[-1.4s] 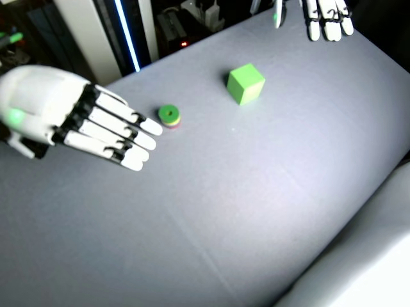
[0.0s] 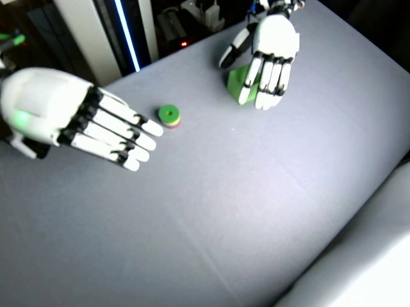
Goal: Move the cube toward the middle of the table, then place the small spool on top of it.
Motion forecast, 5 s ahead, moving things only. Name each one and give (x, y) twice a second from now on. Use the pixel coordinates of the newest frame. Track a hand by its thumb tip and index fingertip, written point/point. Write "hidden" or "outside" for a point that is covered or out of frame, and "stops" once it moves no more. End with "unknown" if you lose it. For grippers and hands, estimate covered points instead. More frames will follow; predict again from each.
green cube: (246, 84) (260, 87) (264, 104) (260, 122) (256, 130) stops
left robot hand: (127, 107)/(161, 132) (126, 110)/(160, 133) (125, 113)/(160, 135) (125, 115)/(153, 127) (125, 116)/(150, 124) (132, 113)/(160, 127) (145, 107)/(180, 110) (154, 108)/(187, 108) (159, 111)/(183, 113) (161, 112)/(179, 115) (174, 114)/(192, 118)
right robot hand: (222, 66)/(242, 102) (246, 77)/(254, 107) (254, 92)/(257, 128) (247, 110)/(255, 146) (235, 121)/(252, 159) (239, 104)/(262, 138) (252, 61)/(291, 80) (260, 41)/(304, 52) (263, 36)/(309, 44) (263, 35)/(309, 43) (262, 35)/(306, 42)

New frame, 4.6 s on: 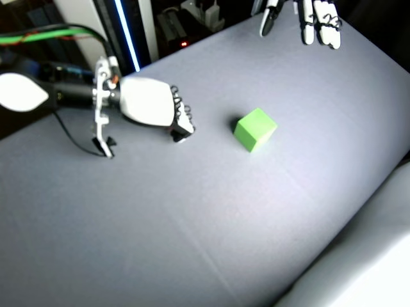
small green-topped striped spool: (170, 116) hidden hidden hidden hidden hidden hidden hidden hidden (263, 120) (263, 120)
left robot hand: (161, 112)/(179, 115) (183, 114)/(202, 118) (228, 113)/(250, 116) (247, 116)/(268, 119) (256, 113)/(275, 116) (256, 113)/(274, 116) (254, 114)/(274, 117) (250, 112)/(290, 113) (251, 109)/(297, 109) (250, 97)/(300, 97) (247, 84)/(299, 84)

